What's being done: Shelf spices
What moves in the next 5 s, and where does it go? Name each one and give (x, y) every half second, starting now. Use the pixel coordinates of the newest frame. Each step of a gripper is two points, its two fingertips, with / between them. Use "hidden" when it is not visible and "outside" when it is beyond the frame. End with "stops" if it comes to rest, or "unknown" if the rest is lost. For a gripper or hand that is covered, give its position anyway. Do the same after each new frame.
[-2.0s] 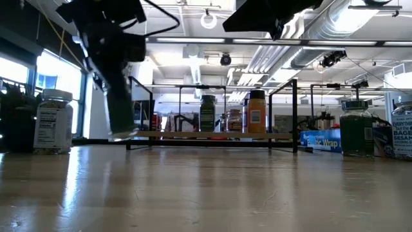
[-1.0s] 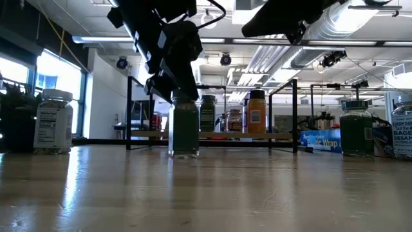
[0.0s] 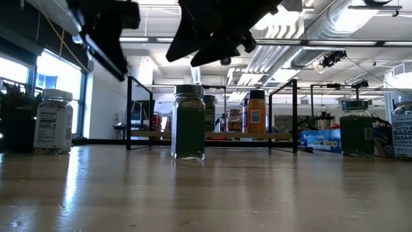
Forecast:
green-label oregano jar: (189, 122) (189, 122) (191, 122) (197, 123) (200, 123) (201, 123) (204, 123) (200, 123) stops
robot's left gripper: (125, 81)/(127, 74) (155, 107)/(152, 96) (177, 129)/(167, 127) (162, 131)/(143, 121) (173, 136)/(166, 136) (186, 134)/(172, 130) (179, 141)/(166, 138) (193, 127)/(186, 124) (178, 117)/(168, 113) (183, 107)/(175, 102) (186, 103)/(179, 98)
robot's right gripper: (169, 60)/(191, 65) (203, 89)/(228, 97) (193, 128)/(209, 133) (208, 128)/(218, 126) (228, 85)/(232, 103) (205, 123)/(213, 127) (231, 107)/(231, 109) (196, 100)/(201, 110) (217, 86)/(221, 91) (197, 92)/(199, 101) (186, 92)/(191, 98)

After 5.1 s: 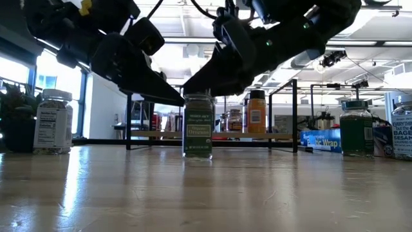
green-label oregano jar: (198, 122) (192, 84) (205, 103) (212, 109) (215, 112) (217, 112) (217, 112) (214, 112) (210, 111) (208, 111) (207, 111)
robot's left gripper: (186, 103)/(179, 97) (162, 92)/(158, 87) (159, 92)/(154, 88) (161, 90)/(156, 84) (161, 90)/(156, 84) (162, 89)/(156, 83) (162, 88)/(158, 82) (176, 83)/(178, 77) (183, 91)/(185, 89) (191, 105)/(195, 105) (195, 110)/(199, 110)
robot's right gripper: (186, 92)/(190, 97) (184, 62)/(188, 64) (197, 82)/(200, 84) (200, 88)/(206, 89) (207, 70)/(213, 72) (222, 93)/(223, 93) (222, 93)/(222, 93) (215, 86)/(215, 86) (223, 100)/(224, 100) (216, 98)/(217, 98) (215, 98)/(216, 98)

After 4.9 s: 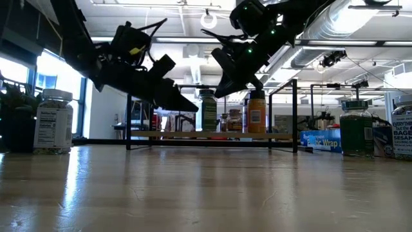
robot's left gripper: (194, 110)/(198, 110) (199, 106)/(203, 106) (197, 112)/(201, 112) (196, 112)/(200, 113) (196, 112)/(200, 114) (196, 112)/(200, 114) (196, 113)/(200, 114) (193, 119)/(196, 120) (193, 123)/(197, 124) stops
robot's right gripper: (215, 98)/(216, 98) (215, 98)/(216, 98) (214, 90)/(215, 90) (206, 110)/(207, 110) (204, 109)/(205, 109) (200, 103)/(200, 103) (199, 101)/(200, 101) (212, 70)/(212, 70) (270, 31)/(270, 31) (361, 70)/(362, 72) (349, 87)/(359, 87)

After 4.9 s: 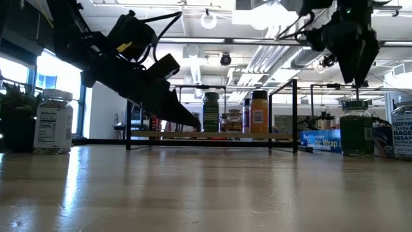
green-label oregano jar: (356, 129) (355, 129) (328, 123) (265, 111) (200, 119) (189, 121) (187, 119) (187, 120) (188, 122) (188, 122) (182, 121)
robot's left gripper: (195, 124)/(199, 125) (196, 124)/(199, 124) (196, 124)/(199, 124) (194, 122)/(187, 116) (187, 124)/(173, 115) (182, 128)/(166, 119) (162, 134)/(136, 123) (163, 141)/(142, 136) (167, 146)/(151, 146) (140, 165)/(119, 166) (140, 164)/(121, 165)
robot's right gripper: (350, 82)/(360, 84) (363, 108)/(369, 106) (345, 114)/(349, 117) (278, 93)/(268, 100) (222, 89)/(197, 87) (226, 55)/(207, 60) (200, 132)/(200, 133) (220, 138)/(218, 137) (245, 132)/(243, 129) (224, 115)/(225, 115) (180, 90)/(185, 97)

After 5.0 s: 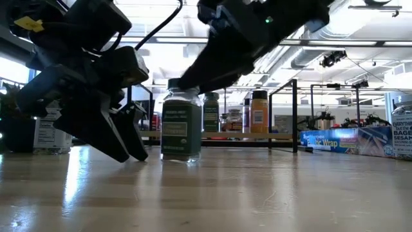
green-label oregano jar: (182, 121) (182, 121) (204, 86) (208, 104) (210, 110) (210, 110) (210, 110) stops
robot's left gripper: (140, 164)/(121, 165) (146, 159)/(129, 158) (143, 145)/(130, 146) (146, 142)/(134, 143) (148, 141)/(136, 141) (148, 140)/(136, 140) (148, 141)/(136, 140) (148, 140)/(135, 139) (150, 138)/(137, 137) (167, 104)/(165, 92) (200, 57)/(203, 53)
robot's right gripper: (180, 90)/(185, 97) (173, 90)/(184, 98) (197, 66)/(202, 68) (202, 85)/(205, 86) (204, 93)/(206, 93) (206, 96)/(208, 93) (205, 95)/(206, 92) (207, 96)/(208, 94) (209, 89)/(211, 85) (216, 51)/(219, 50) (241, 37)/(243, 45)

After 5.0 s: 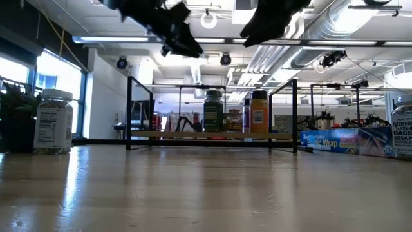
robot's left gripper: (200, 57)/(203, 53) (208, 90)/(208, 90) (211, 105)/(211, 105) (211, 106)/(211, 106) (212, 106)/(212, 106) (214, 105)/(214, 105) (208, 108)/(208, 108) (195, 91)/(195, 91) (180, 69)/(180, 69) (166, 63)/(166, 63) (158, 76)/(158, 76)
robot's right gripper: (241, 37)/(243, 45) (262, 17)/(267, 29) (266, 6)/(272, 19) (266, 6)/(272, 19) (266, 6)/(272, 19) (266, 7)/(272, 20) (249, 45)/(252, 51) (302, 27)/(301, 38) (310, 47)/(305, 55) (403, 60)/(400, 64) outside

